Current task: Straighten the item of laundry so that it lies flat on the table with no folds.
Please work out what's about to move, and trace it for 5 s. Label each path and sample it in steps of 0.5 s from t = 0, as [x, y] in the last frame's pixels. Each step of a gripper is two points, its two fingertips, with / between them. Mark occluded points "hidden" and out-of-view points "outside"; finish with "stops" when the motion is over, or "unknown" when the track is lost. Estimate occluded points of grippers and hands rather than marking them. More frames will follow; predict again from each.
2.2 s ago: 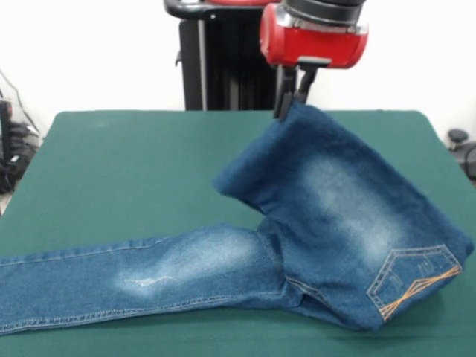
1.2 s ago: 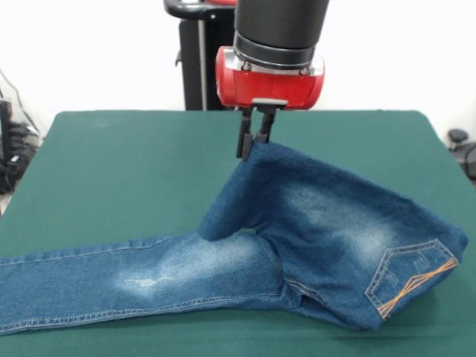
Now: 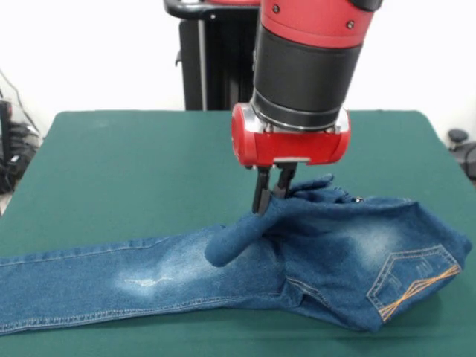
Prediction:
blue jeans: [260, 263] [260, 264] [260, 264] [262, 265] [263, 266] [262, 267] [262, 268] [275, 278] stops
gripper: [266, 209]/[266, 209] [274, 227]/[274, 227] [285, 229]/[285, 229] [308, 235]/[308, 235] [318, 263]/[318, 263] [309, 270]/[309, 270] [309, 270]/[309, 270] [333, 268]/[285, 273] [335, 268]/[287, 273] [335, 268]/[287, 273] [334, 259]/[286, 263]

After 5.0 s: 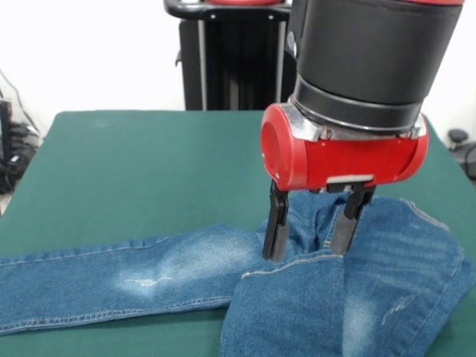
gripper: [334, 259]/[286, 263] [323, 243]/[273, 245] [312, 249]/[262, 250] [311, 245]/[265, 247] [316, 233]/[270, 235] [326, 231]/[282, 232] [327, 232]/[283, 234] [328, 233]/[283, 234] [334, 233]/[289, 234] [344, 232]/[300, 234] [345, 234]/[300, 236]

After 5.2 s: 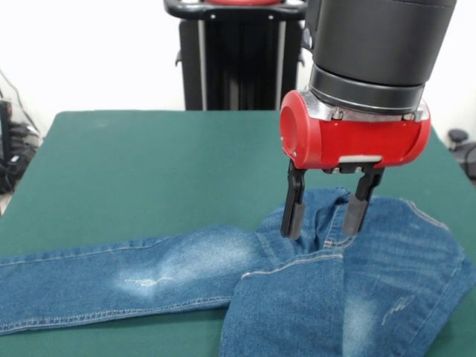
gripper: [345, 235]/[300, 237] [345, 237]/[300, 239] [346, 238]/[300, 240] [340, 247]/[295, 248] [342, 256]/[299, 258] [358, 255]/[316, 257] [373, 253]/[332, 256] [371, 257]/[331, 259] [372, 259]/[331, 261] [371, 260]/[331, 262] [373, 263]/[331, 263]

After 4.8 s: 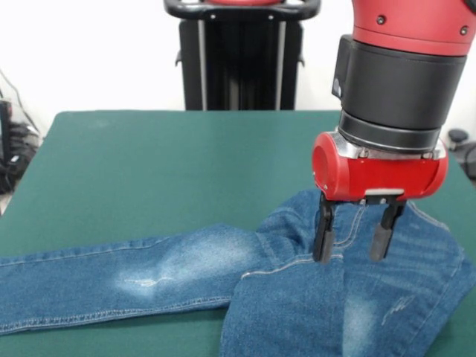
gripper: [372, 261]/[331, 262] [372, 266]/[329, 266] [366, 266]/[324, 265] [353, 260]/[314, 259] [343, 260]/[305, 259] [340, 262]/[302, 261] [336, 266]/[298, 264] [331, 265]/[293, 263] [326, 259]/[290, 257] [347, 248]/[309, 246] [368, 246]/[329, 246]

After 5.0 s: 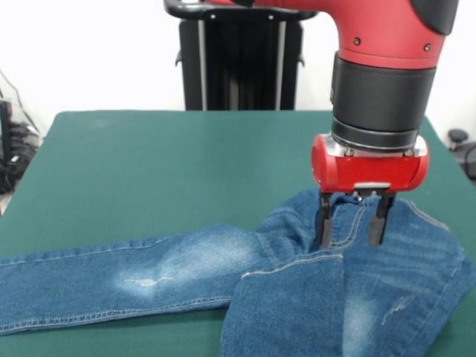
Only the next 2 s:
gripper: [368, 246]/[329, 246] [371, 250]/[332, 249] [368, 258]/[329, 257] stops

